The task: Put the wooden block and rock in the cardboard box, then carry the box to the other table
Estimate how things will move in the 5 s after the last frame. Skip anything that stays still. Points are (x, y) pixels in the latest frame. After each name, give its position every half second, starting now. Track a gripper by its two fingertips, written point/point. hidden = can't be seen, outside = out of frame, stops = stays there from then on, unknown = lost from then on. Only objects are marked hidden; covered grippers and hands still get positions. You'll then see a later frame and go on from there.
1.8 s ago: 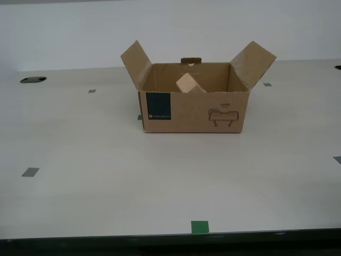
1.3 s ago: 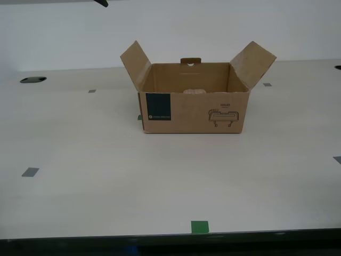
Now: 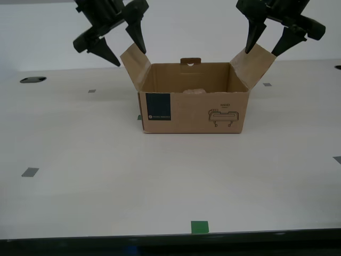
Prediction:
open cardboard box: (194, 93) (194, 93) (194, 93) (194, 93) (194, 93) (194, 93) (195, 93) (195, 94) (195, 94) (195, 95) (195, 86)
speckled pink rock: (194, 94) (194, 94) (194, 94) (194, 94) (194, 94) (194, 94) (195, 94) (195, 94) (195, 94) (196, 94) (195, 86)
left gripper: (119, 66)/(145, 53) (125, 66)/(152, 53) (131, 66)/(158, 53) (133, 67)/(159, 55) (132, 71)/(158, 59) (135, 71)/(158, 63) (142, 69)/(151, 67) (145, 69)/(147, 68) (144, 69)/(146, 68) (145, 68)/(147, 68) (144, 56)/(146, 56)
right gripper: (247, 53)/(268, 60) (241, 61)/(264, 66) (235, 68)/(259, 72) (232, 70)/(256, 75) (232, 70)/(255, 75) (234, 71)/(251, 74) (237, 72)/(242, 73) (239, 73)/(240, 73) (239, 73)/(240, 73) (240, 73)/(241, 73) (240, 67)/(242, 68)

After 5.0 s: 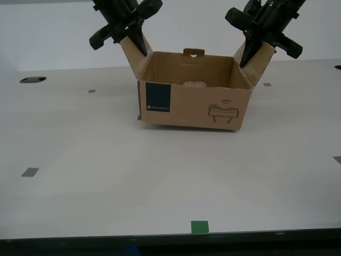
open cardboard box: (194, 87) (198, 78) (198, 66) (194, 67) (199, 71) (210, 75) (208, 79) (206, 85) (207, 90) (207, 95) (209, 98)
speckled pink rock: (195, 87) (198, 78) (197, 66) (188, 67) (190, 70) (200, 75) (201, 78) (200, 82) (201, 87) (202, 91) (203, 93)
left gripper: (144, 57)/(146, 56) (146, 53)/(148, 53) (144, 36)/(146, 35) (134, 38)/(136, 37) (134, 47)/(135, 46) (144, 49)/(146, 48) (140, 43)/(141, 42) (130, 55)/(131, 54) (131, 54)/(132, 53) (132, 54)/(134, 53) (134, 54)/(135, 53)
right gripper: (240, 68)/(242, 68) (244, 54)/(245, 55) (246, 44)/(247, 45) (241, 44)/(242, 45) (245, 40)/(246, 41) (257, 44)/(259, 45) (262, 53)/(264, 54) (267, 55)/(269, 56) (270, 62)/(272, 63) (273, 69)/(274, 70) (275, 72)/(276, 73)

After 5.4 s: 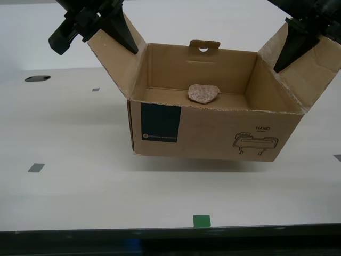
open cardboard box: (210, 98) (210, 99) (211, 95) (212, 91) (213, 87) (213, 84) (214, 81) stops
speckled pink rock: (204, 93) (204, 93) (204, 90) (204, 86) (204, 83) (204, 80) (204, 78) stops
right gripper: (275, 72)/(277, 73) (275, 72)/(277, 73) (274, 65)/(276, 66) (274, 59)/(275, 60) (273, 52)/(274, 53) (272, 48)/(274, 49) (271, 43)/(273, 44) stops

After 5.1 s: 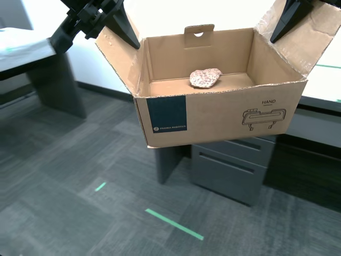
left gripper: (137, 50)/(139, 49) (135, 53)/(137, 52) (135, 53)/(137, 52) (136, 52)/(137, 51) (134, 54)/(136, 53) (132, 56)/(134, 55) (133, 55)/(134, 53) (133, 53)/(135, 52) (134, 51)/(135, 50) stops

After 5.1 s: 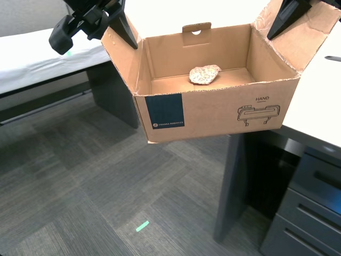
open cardboard box: (212, 78) (212, 78) (211, 79) (210, 79) (210, 78) (213, 83) (217, 90) (216, 94) (214, 95) (211, 93) (209, 92)
speckled pink rock: (205, 75) (204, 75) (203, 76) (203, 75) (205, 74) (205, 80) (205, 84) (205, 88) stops
left gripper: (135, 50)/(137, 49) (134, 51)/(136, 50) (133, 53)/(135, 52) (133, 53)/(134, 52) (135, 50)/(136, 49) (135, 58)/(137, 57) (133, 77)/(134, 76) (133, 76)/(135, 75) (134, 67)/(135, 66) (133, 54)/(135, 53) (133, 54)/(135, 53)
right gripper: (269, 39)/(270, 41) (268, 40)/(270, 41) (267, 41)/(269, 42) (267, 40)/(269, 41) (269, 41)/(270, 42) (269, 41)/(270, 43) (267, 42)/(268, 43) (267, 46)/(269, 47) (269, 51)/(271, 52) (271, 55)/(272, 56) (270, 55)/(272, 56)

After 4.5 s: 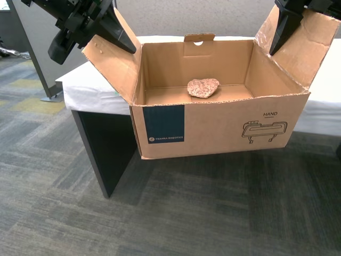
open cardboard box: (211, 93) (209, 92) (212, 87) (211, 88) (210, 89) (208, 89) (205, 85) (204, 77) (199, 87) (196, 91) (196, 93)
speckled pink rock: (203, 88) (203, 87) (204, 83) (205, 84) (204, 85) (203, 85) (201, 81) (201, 74) (195, 85) (195, 89) (196, 92)
left gripper: (133, 54)/(135, 53) (133, 54)/(135, 53) (136, 47)/(137, 46) (134, 49)/(135, 48) (132, 52)/(134, 51) (130, 55)/(132, 54) (134, 51)/(135, 50) (151, 46)/(152, 45) (148, 62)/(149, 61) (147, 67)/(149, 67) (147, 68)/(149, 68)
right gripper: (271, 55)/(272, 56) (270, 55)/(272, 56) (271, 54)/(273, 55) (271, 54)/(272, 55) (271, 55)/(272, 56) (268, 53)/(270, 54) (262, 50)/(263, 51) (249, 47)/(250, 48) (238, 62)/(239, 62) (235, 67)/(236, 67) (235, 69)/(237, 70)

